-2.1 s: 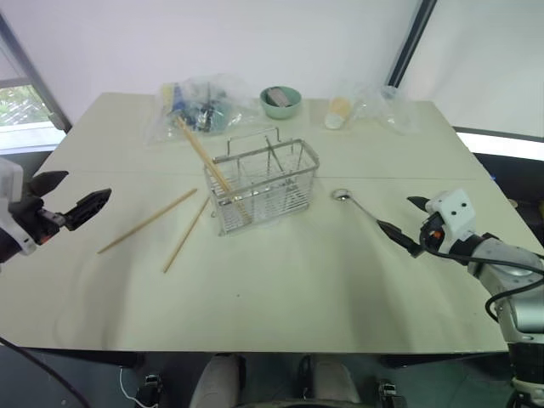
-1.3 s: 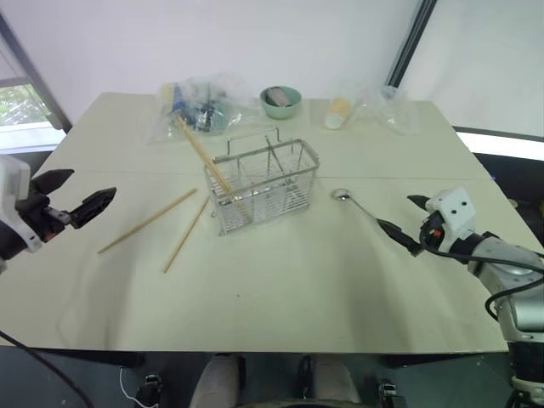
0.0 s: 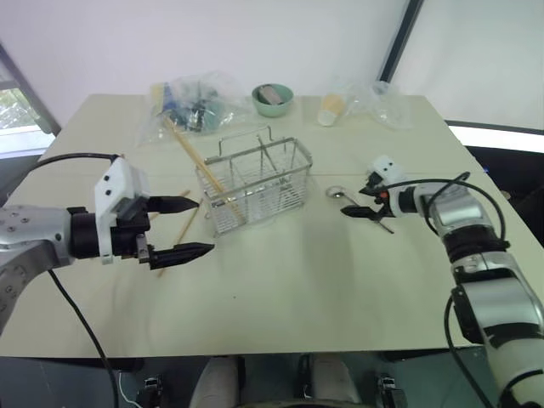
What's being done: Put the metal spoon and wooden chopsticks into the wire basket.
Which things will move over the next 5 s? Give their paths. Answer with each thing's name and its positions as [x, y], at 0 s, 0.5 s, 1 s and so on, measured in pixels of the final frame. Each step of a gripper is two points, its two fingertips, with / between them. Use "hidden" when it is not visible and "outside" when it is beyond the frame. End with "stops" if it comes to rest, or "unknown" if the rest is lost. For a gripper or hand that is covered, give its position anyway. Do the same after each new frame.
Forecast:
metal spoon: [357, 207] [354, 212] [356, 137] [331, 86] [285, 118] [274, 159] [271, 163] [277, 164] [284, 164] stops
wooden chopstick: [141, 224] [141, 224] [138, 225] [137, 226] [137, 227] [134, 226] [135, 226] [142, 223] [149, 221] stops
left gripper: [200, 205]/[215, 246] [198, 196]/[214, 237] [189, 179]/[209, 218] [182, 164]/[205, 201] [176, 156]/[203, 192] [170, 150]/[198, 186] [168, 153]/[197, 185] [171, 175]/[198, 196] [173, 196]/[199, 208] [183, 207]/[208, 220] [189, 211]/[205, 220]
right gripper: [359, 191]/[340, 210] [342, 200]/[337, 203] [345, 119]/[340, 123] [323, 64]/[317, 68] [288, 79]/[272, 80] [310, 75]/[280, 76] [339, 76]/[311, 84] [342, 122]/[319, 142] [345, 168]/[327, 201] [344, 181]/[327, 216] [343, 186]/[327, 222]

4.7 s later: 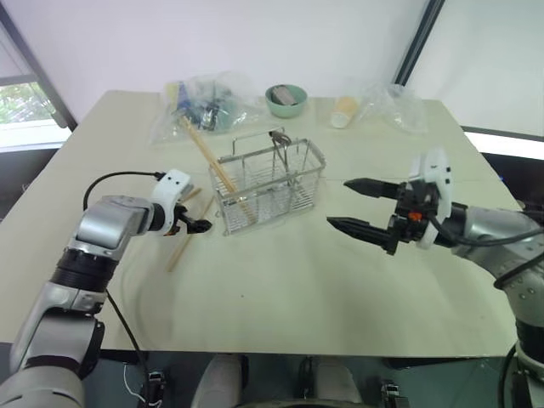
wooden chopstick: [192, 234] [185, 229] [154, 154] [155, 79] [189, 68] [224, 78] [219, 152] [213, 164] [211, 167] stops
wooden chopstick: [153, 219] [151, 220] [152, 220] [153, 219] [153, 219] [154, 218] [153, 219] [149, 220] [146, 221] [146, 221] [142, 214]
left gripper: [187, 210]/[212, 224] [191, 211]/[200, 218] [156, 141]/[161, 143] [146, 54]/[151, 55] [180, 44]/[186, 45] [222, 71]/[229, 71] [177, 41]/[217, 36] [121, 78]/[158, 90] [118, 141]/[143, 163] [155, 184]/[169, 200] [164, 194]/[170, 201]
right gripper: [343, 184]/[326, 218] [343, 188]/[328, 224] [346, 193]/[332, 229] [349, 194]/[335, 229] [353, 189]/[337, 222] [359, 183]/[341, 213] [359, 179]/[340, 208] [356, 176]/[338, 206] [358, 180]/[339, 210] [363, 186]/[343, 216] [362, 188]/[342, 217]

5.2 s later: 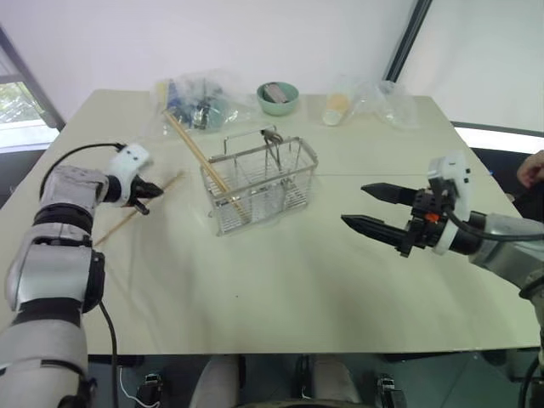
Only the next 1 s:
wooden chopstick: [139, 210] [107, 30] [202, 65]
left gripper: [160, 190]/[163, 192] [82, 0]/[88, 0] [198, 32]/[204, 33]

